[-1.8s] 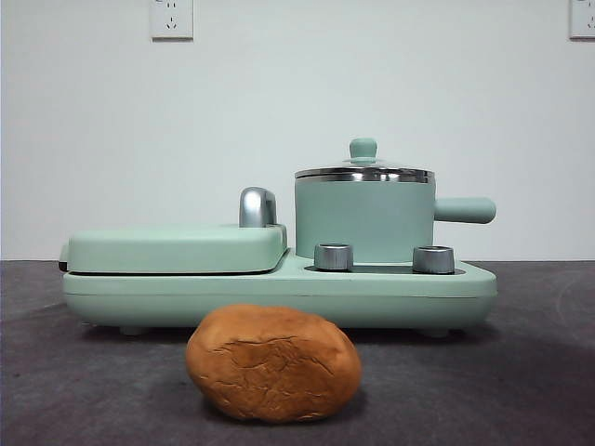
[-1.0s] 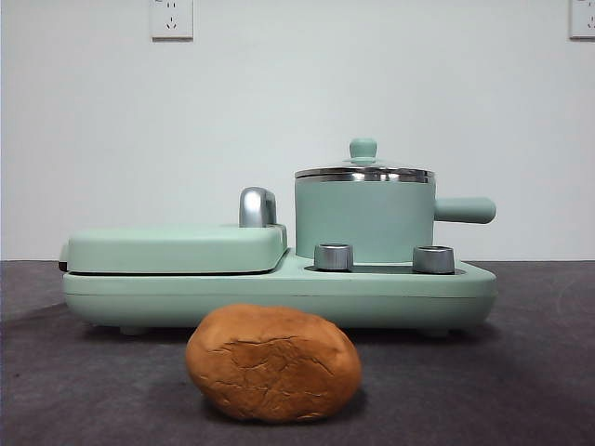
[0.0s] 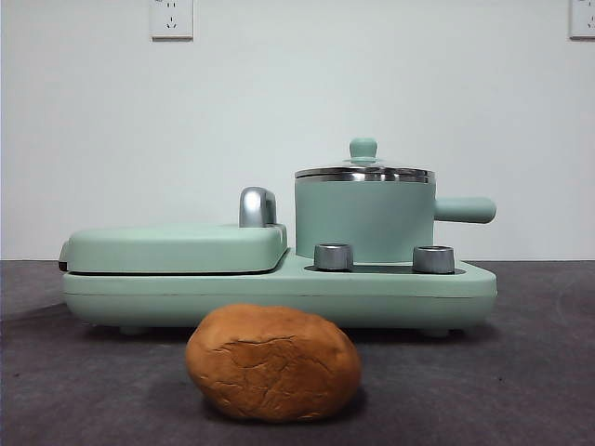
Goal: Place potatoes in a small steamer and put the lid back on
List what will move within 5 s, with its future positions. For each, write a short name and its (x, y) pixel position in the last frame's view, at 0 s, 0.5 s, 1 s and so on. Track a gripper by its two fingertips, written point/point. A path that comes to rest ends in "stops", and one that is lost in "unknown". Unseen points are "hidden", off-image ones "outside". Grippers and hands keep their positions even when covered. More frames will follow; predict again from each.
glass lid with green knob: (364, 162) (364, 162) (364, 162) (364, 162) (364, 162) (364, 162) (364, 162) (365, 162) (365, 162) (359, 142) (331, 61)
left gripper: outside outside outside outside (326, 88)/(358, 74) (352, 134)/(385, 126) (354, 152)/(387, 146) (356, 158)/(386, 154) (366, 156)/(383, 154) (361, 129)/(377, 126) (333, 41)/(350, 36)

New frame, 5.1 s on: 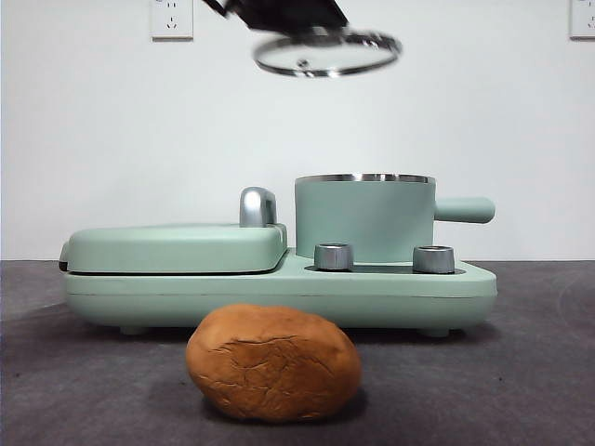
glass lid with green knob: (327, 50) (261, 21) (182, 4) (108, 11) (100, 12) stops
brown potato: (273, 363) (273, 363) (273, 363) (273, 363) (273, 363) (272, 365) (299, 280) (375, 95) (391, 81) (372, 153) hidden
right gripper: outside outside (477, 16)/(471, 7) (385, 97)/(371, 65) (290, 261)/(293, 234) (251, 354)/(277, 323) (273, 273)/(313, 255) (349, 77)/(399, 76) (369, 66)/(410, 66) (354, 143)/(386, 142) (343, 186)/(372, 186)

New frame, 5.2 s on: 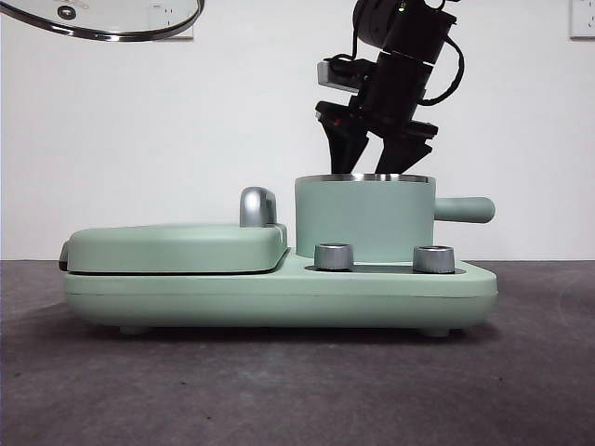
glass lid with green knob: (100, 11) (108, 5) (130, 10) (196, 40) (286, 81) (338, 107) (354, 137) (360, 156) (365, 158) stops
left gripper: outside outside outside outside (286, 59)/(308, 53) (338, 92)/(356, 86) (356, 127)/(372, 124) (362, 149)/(377, 147) (366, 153)/(382, 151) stops
right gripper: (341, 191)/(369, 190) (367, 5)/(408, 21) (446, 1)/(490, 17) outside outside outside outside outside outside outside outside

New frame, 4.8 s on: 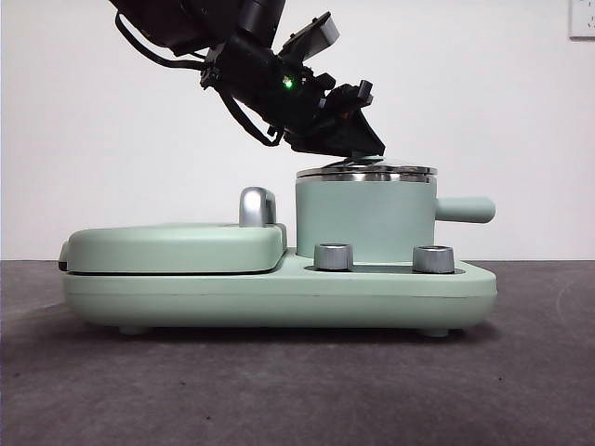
left gripper: (367, 156)/(383, 153) (366, 156)/(383, 154) (365, 155)/(382, 153) (365, 155)/(382, 153) (365, 155)/(382, 153) (357, 154)/(387, 151) (332, 74)/(365, 62) outside outside (0, 19)/(14, 21) outside

